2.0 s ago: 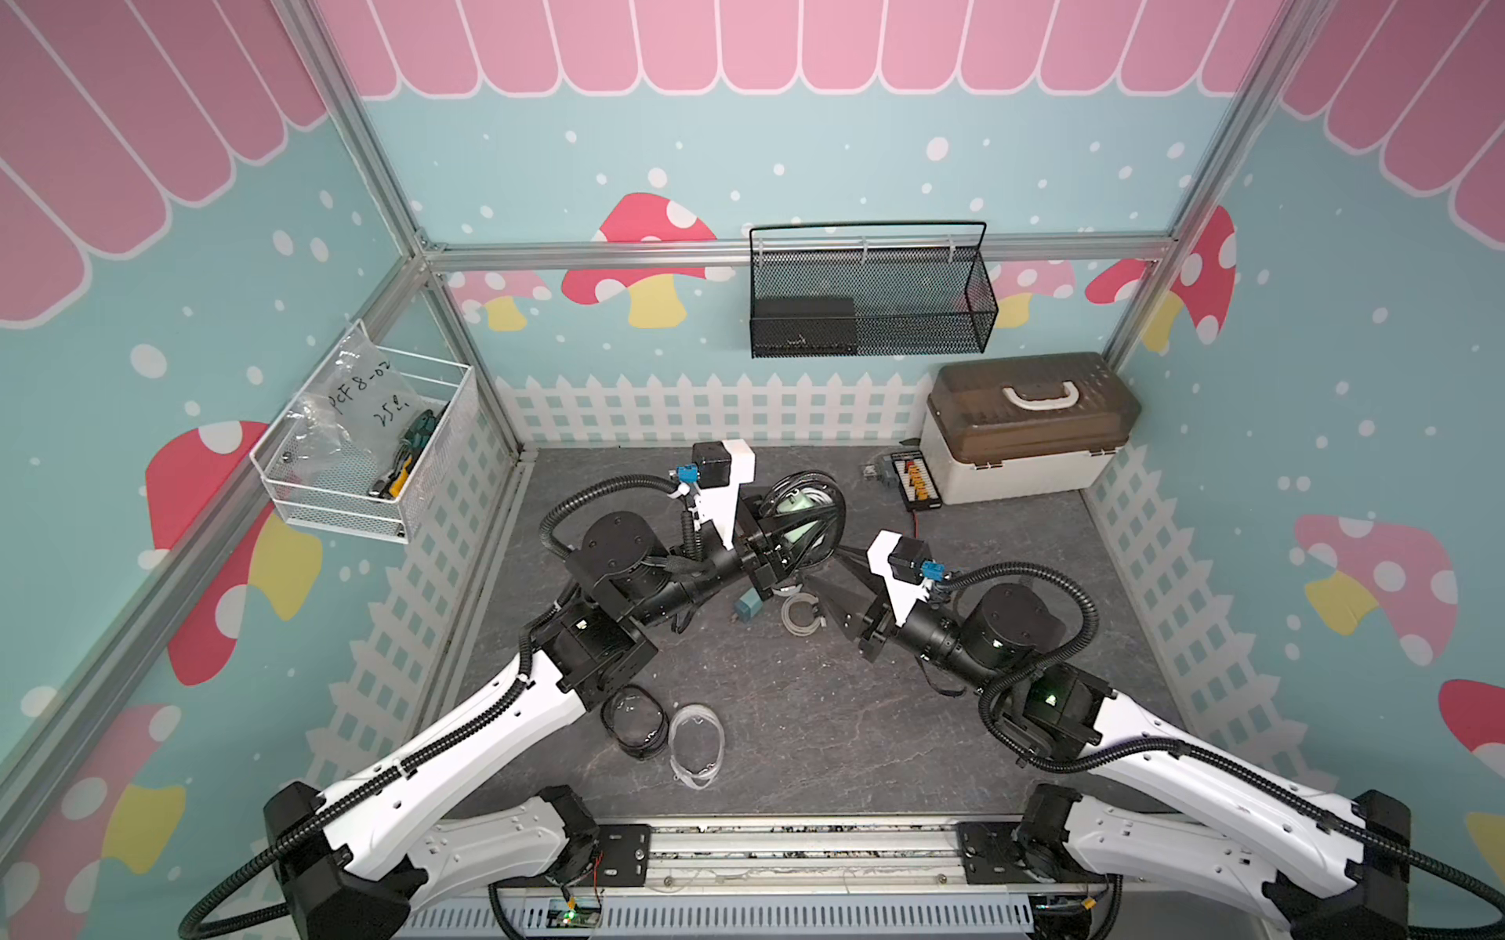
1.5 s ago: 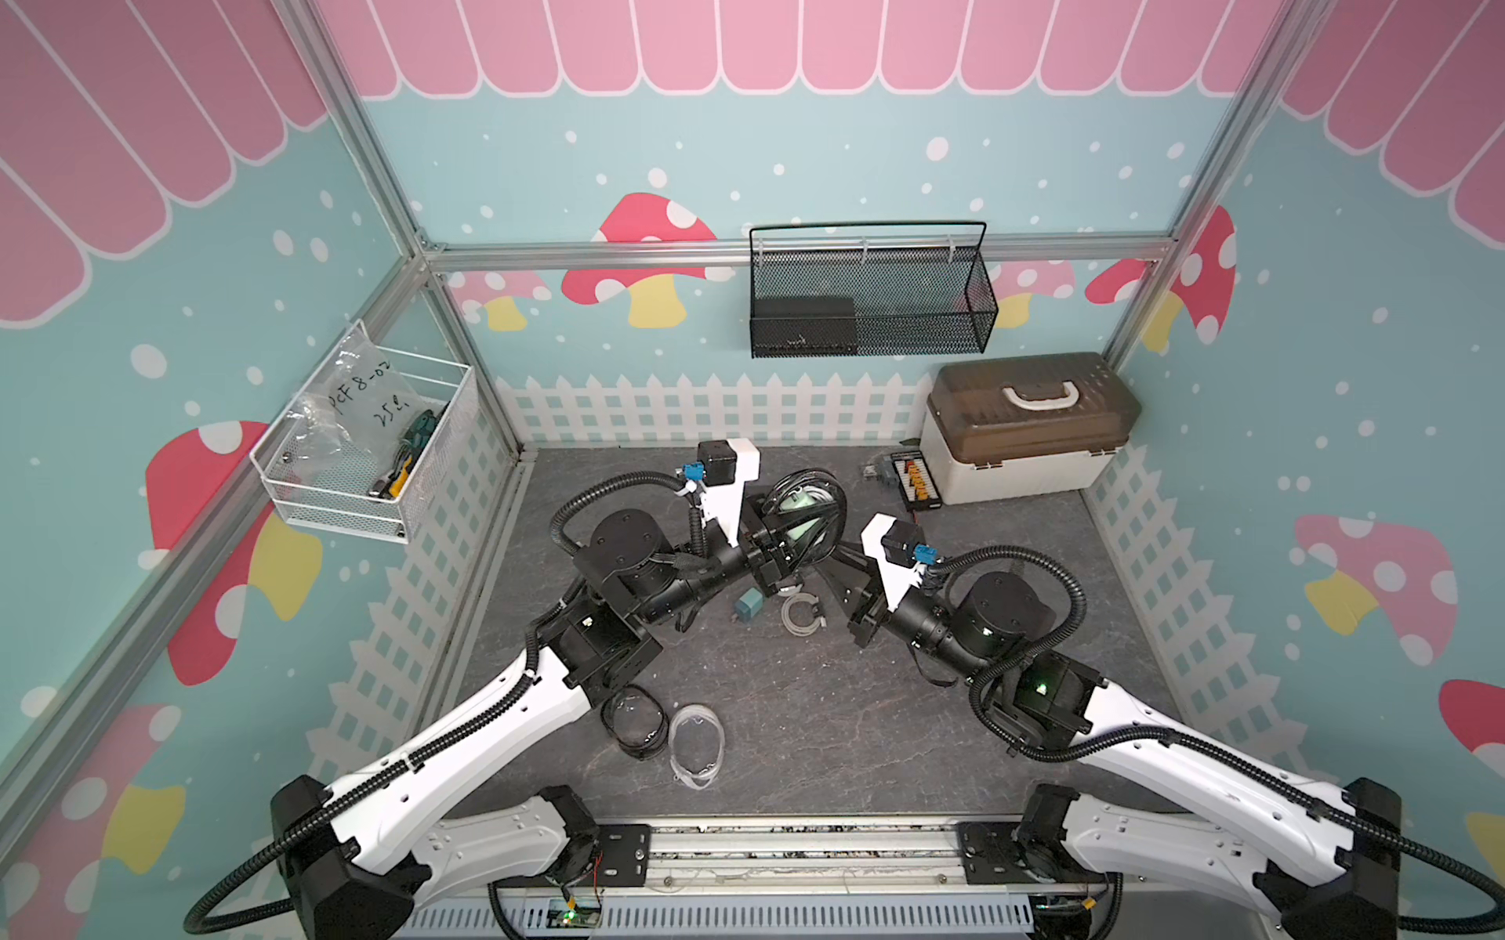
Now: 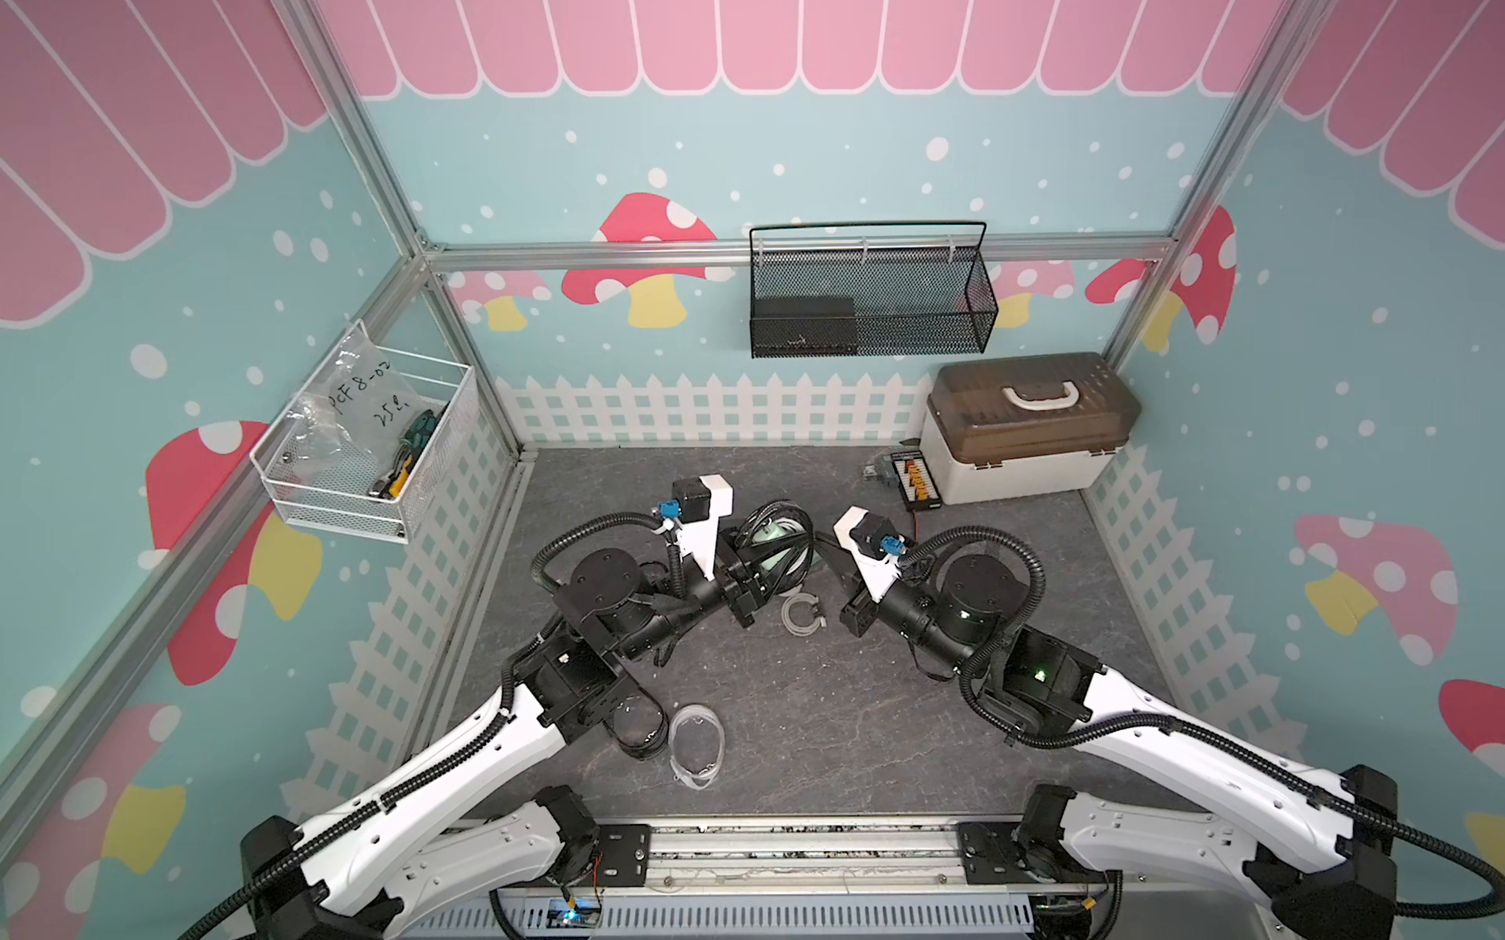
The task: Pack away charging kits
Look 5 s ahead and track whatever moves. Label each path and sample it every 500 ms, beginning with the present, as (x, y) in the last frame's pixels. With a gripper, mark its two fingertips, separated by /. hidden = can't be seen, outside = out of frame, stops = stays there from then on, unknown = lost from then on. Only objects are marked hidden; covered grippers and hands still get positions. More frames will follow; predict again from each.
black-rimmed clear pouch with green charger: (778, 545) (783, 552) (797, 557) (818, 533) (827, 507) (831, 487) (829, 476) (826, 465) (801, 487) (773, 537) (781, 531)
robot's left gripper: (791, 522)/(806, 537) (798, 532)/(811, 547) (815, 543)/(827, 559) (839, 536)/(858, 566) (833, 508)/(853, 550) (834, 479)/(846, 520) (836, 462)/(846, 491) (844, 455)/(850, 469) (815, 490)/(824, 501) (787, 549)/(795, 564) (790, 538)/(800, 552)
robot's right gripper: (815, 537)/(816, 536) (822, 523)/(823, 521) (824, 518)/(825, 517) (835, 492)/(837, 491) (850, 473)/(852, 471) (858, 455)/(859, 454) (855, 447)/(856, 447) (860, 449)/(861, 448) (856, 475)/(858, 475) (858, 467)/(860, 466) (832, 532)/(851, 513)

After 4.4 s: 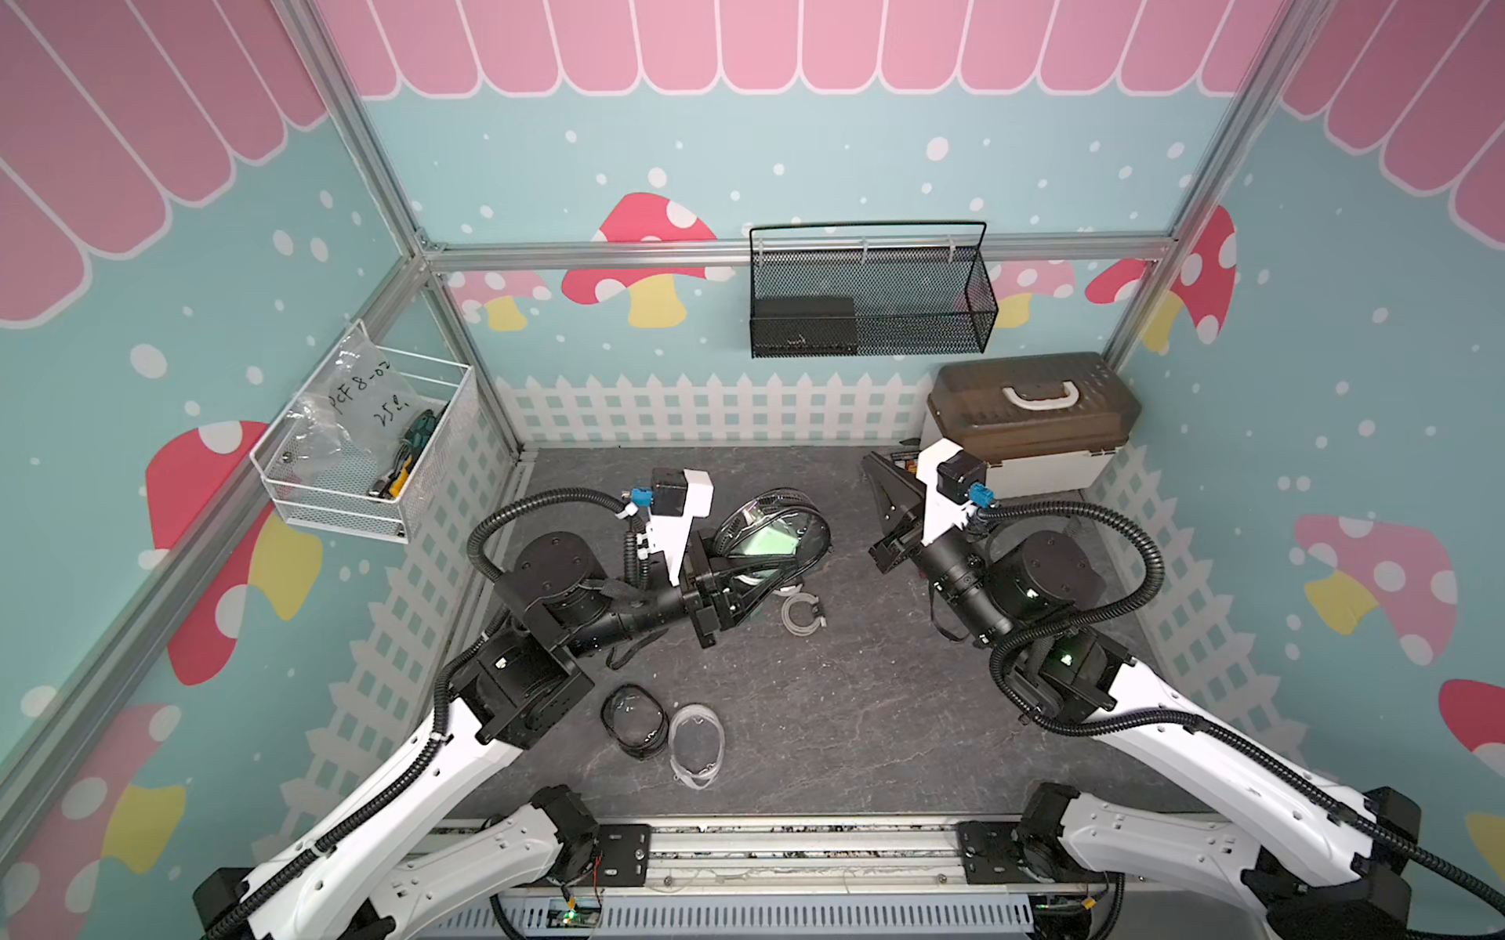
black-rimmed clear pouch with green charger: (771, 538) (781, 531) (784, 529) (788, 526) (788, 526) (788, 529) (788, 545) (786, 549) (789, 553) (793, 557) (716, 550)
robot's right gripper: (864, 460)/(866, 459) (841, 525)/(860, 507) (811, 539)/(831, 515) (816, 523)/(823, 516) (817, 519)/(818, 518) (830, 505)/(831, 504) (826, 511)/(827, 510) (820, 509)/(821, 508) (820, 490)/(820, 488) (824, 518)/(824, 516) (801, 510)/(803, 501)

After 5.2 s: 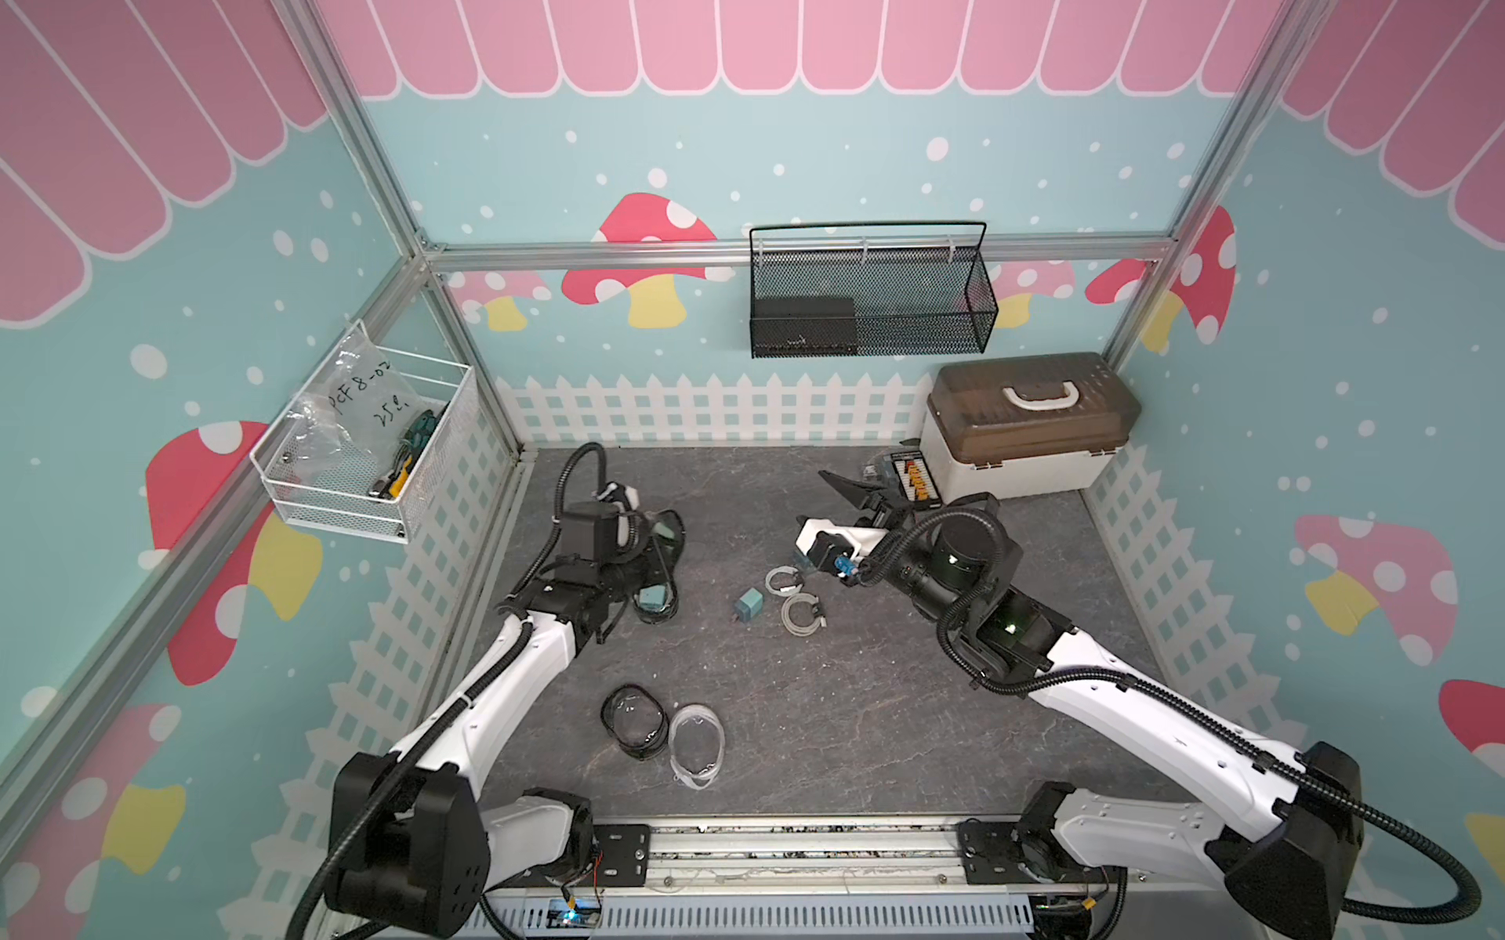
black-rimmed clear pouch with green charger: (663, 545) (600, 580) stops
white-rimmed clear pouch: (696, 745) (696, 745) (696, 745) (696, 745) (696, 745) (696, 745) (696, 745) (697, 744) (706, 733) (709, 721) (736, 698)
coiled white cable: (802, 613) (802, 613) (802, 613) (802, 613) (802, 613) (802, 613) (802, 613) (802, 613) (802, 613) (803, 613) (837, 609)
robot's left gripper: (664, 550)/(677, 546) (609, 587)/(617, 576) (567, 616)/(595, 568) (646, 656)/(683, 634) (681, 730)/(726, 727) (697, 714)/(737, 713) (703, 728)/(735, 730) (719, 731)/(725, 731) (721, 716)/(721, 716) (705, 694)/(705, 694) (725, 675)/(725, 675)
robot's right gripper: (799, 516)/(820, 476) (819, 526)/(880, 495) (846, 549)/(907, 548) (822, 582)/(853, 579) (827, 600)/(859, 596) (834, 607)/(866, 602) (835, 607)/(867, 603) (837, 611)/(868, 607) (821, 600)/(852, 595) (807, 606)/(831, 601) (855, 611)/(861, 611)

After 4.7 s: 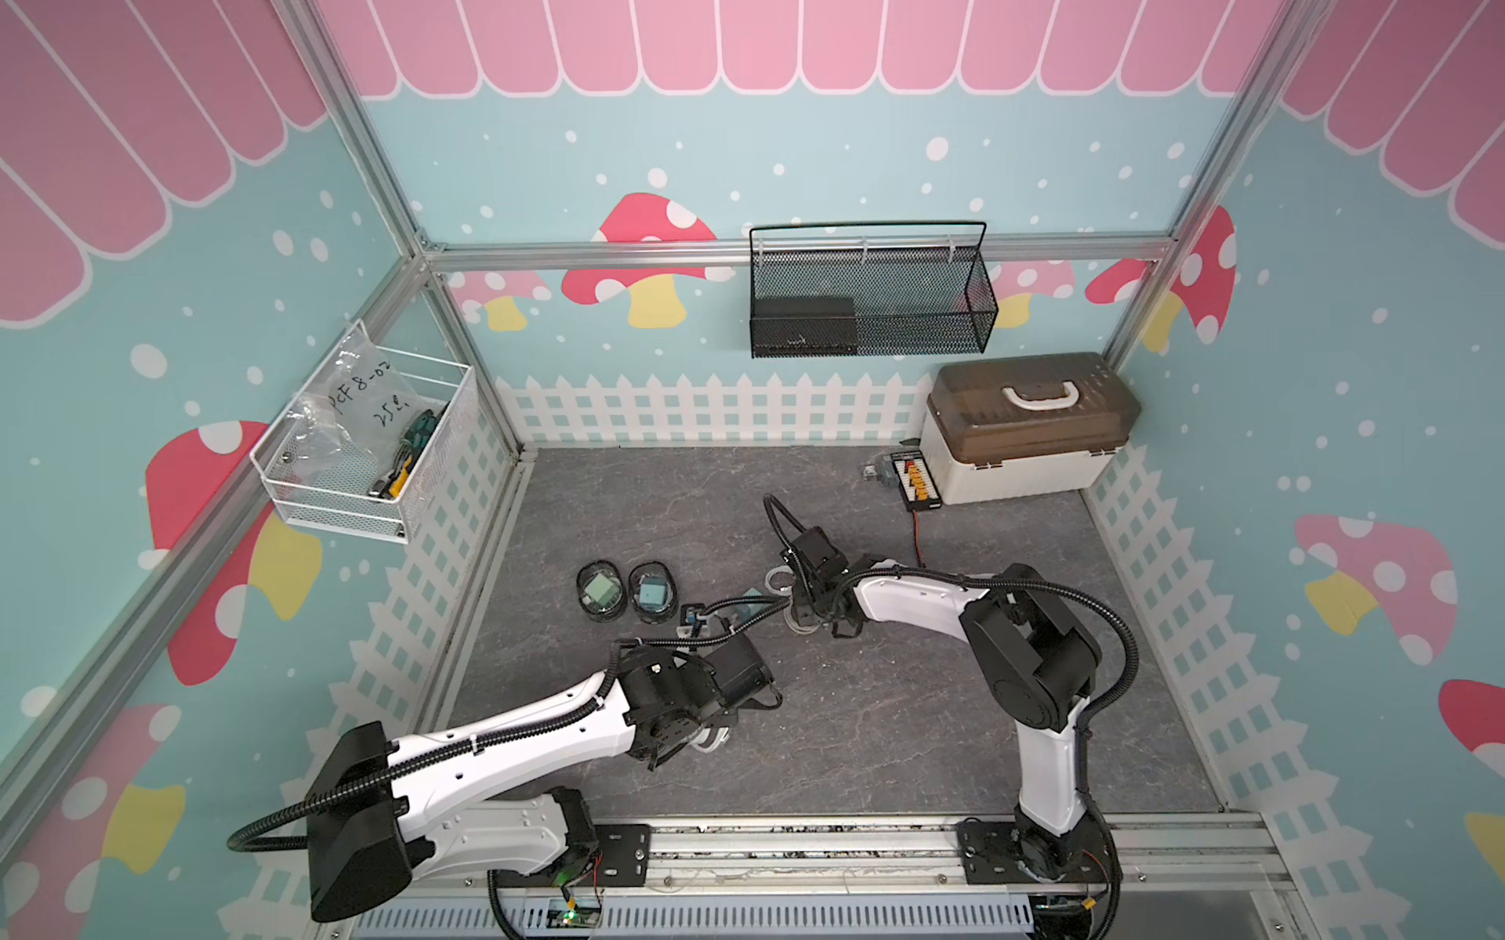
white-rimmed clear pouch: (708, 717) (755, 686) (789, 662) (807, 642) (812, 649) stops
coiled white cable: (804, 613) (858, 606) hidden hidden hidden hidden (829, 657) (829, 658) (827, 658) (825, 658) hidden
robot's left gripper: (705, 690)/(705, 690) (754, 661)/(754, 661) (794, 637)/(794, 637) (815, 611)/(815, 611) (826, 634)/(826, 634) (829, 638)/(829, 638) stops
robot's right gripper: (812, 605)/(825, 602) (871, 602)/(876, 602) (840, 627)/(845, 626) (835, 638)/(840, 637) (834, 634)/(839, 634) (830, 634)/(839, 633) (832, 624)/(854, 624) (875, 637)/(896, 638) (833, 651)/(849, 650) (837, 649)/(842, 649) (830, 653)/(833, 653)

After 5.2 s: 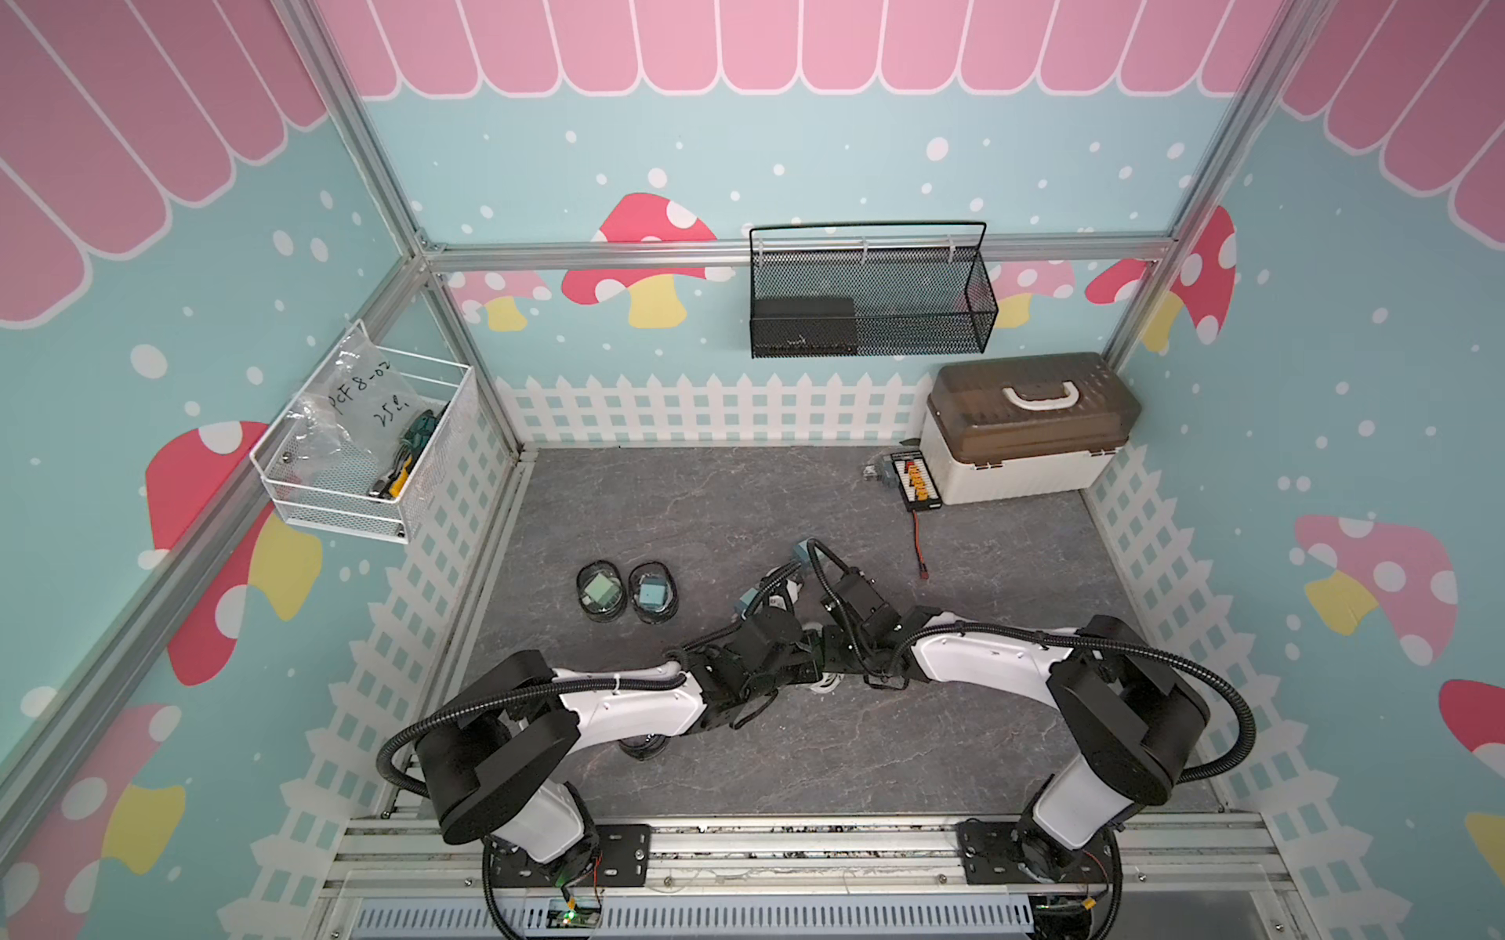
white-rimmed clear pouch: (821, 658) (825, 656) (832, 662) (776, 663) (736, 667) (738, 667) (745, 665) (748, 665) (788, 653) (835, 639) (867, 628)
coiled white cable: hidden (828, 660) (832, 667) (778, 667) (738, 670) (741, 670) (748, 667) (750, 667) (791, 656) (837, 644) (869, 632)
robot's left gripper: (825, 645)/(825, 645) (824, 638)/(824, 638) (825, 645)/(826, 645) (765, 640)/(765, 640) (722, 645)/(722, 645) (729, 646)/(729, 646) (738, 645)/(738, 645) (743, 646)/(743, 646) (761, 648)/(761, 648) (834, 622)/(834, 622) (867, 613)/(867, 613)
robot's right gripper: (831, 652)/(832, 652) (836, 644)/(837, 644) (829, 633)/(848, 637) (829, 579)/(861, 583) (782, 533)/(819, 533) (816, 564)/(853, 562) (825, 560)/(857, 558) (814, 550)/(847, 550) (835, 556)/(855, 556) (903, 601)/(926, 605) (884, 632)/(905, 636)

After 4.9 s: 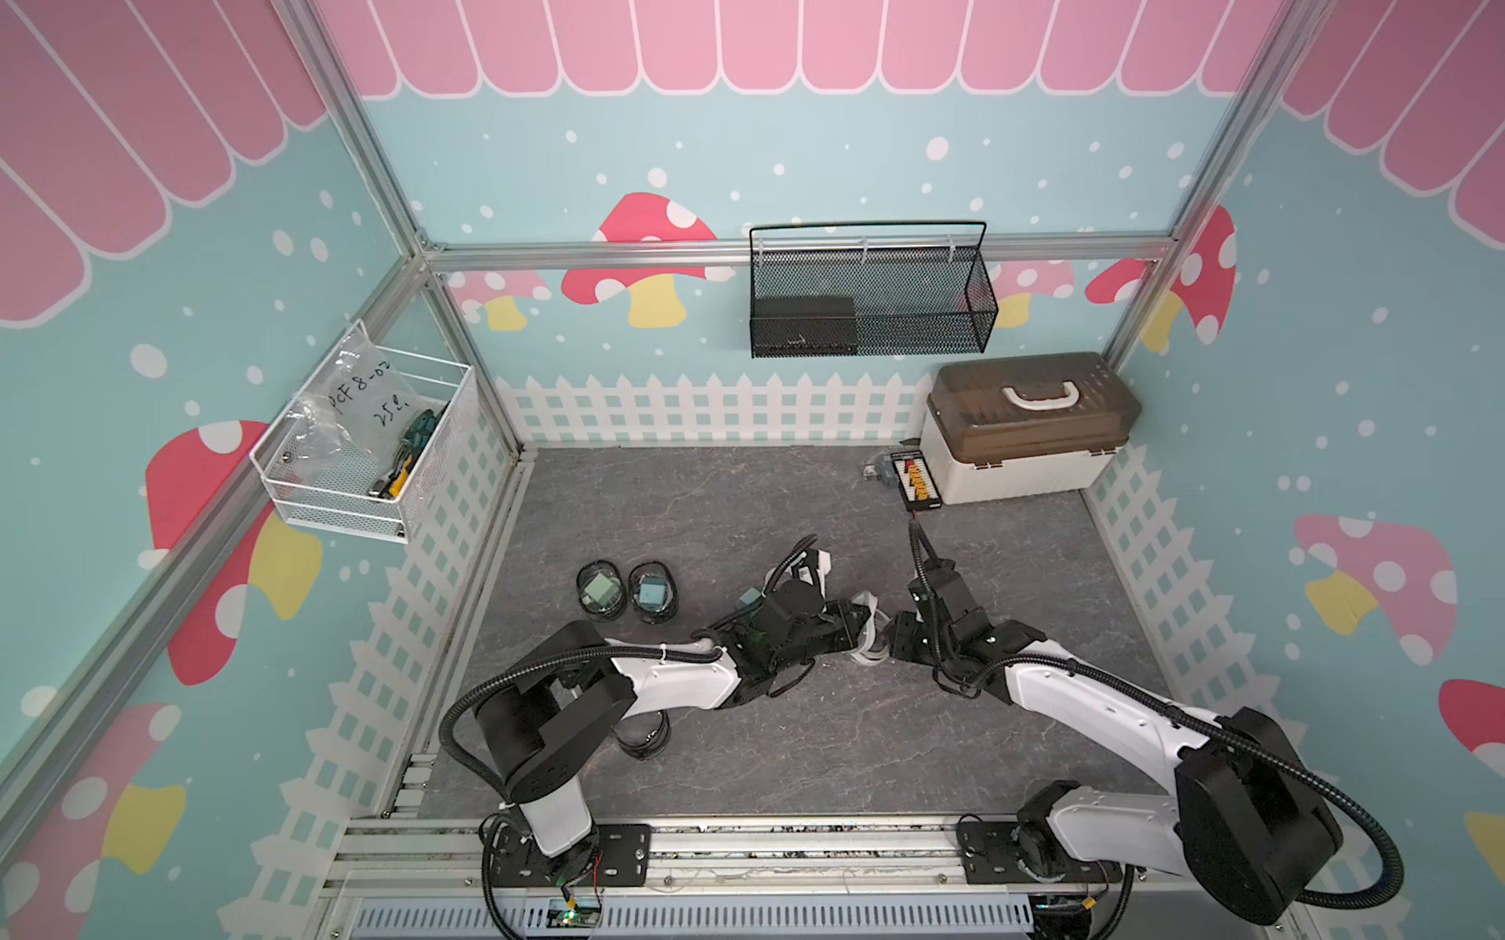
robot's left gripper: (868, 611)/(868, 611) (865, 614)/(865, 614) (863, 616)/(863, 616) (844, 624)/(860, 617) (823, 610)/(844, 602) (825, 627)/(846, 620) (832, 631)/(856, 623) (837, 634)/(865, 626) (843, 633)/(872, 626) (850, 641)/(879, 636) (856, 638)/(884, 633)
robot's right gripper: (888, 631)/(909, 635) (869, 633)/(889, 636) (858, 627)/(879, 630) (854, 622)/(884, 627) (889, 611)/(919, 618) (873, 632)/(898, 637) (879, 625)/(896, 628) (889, 626)/(902, 628) (885, 627)/(887, 627) (883, 612)/(884, 612) (883, 613)/(892, 614)

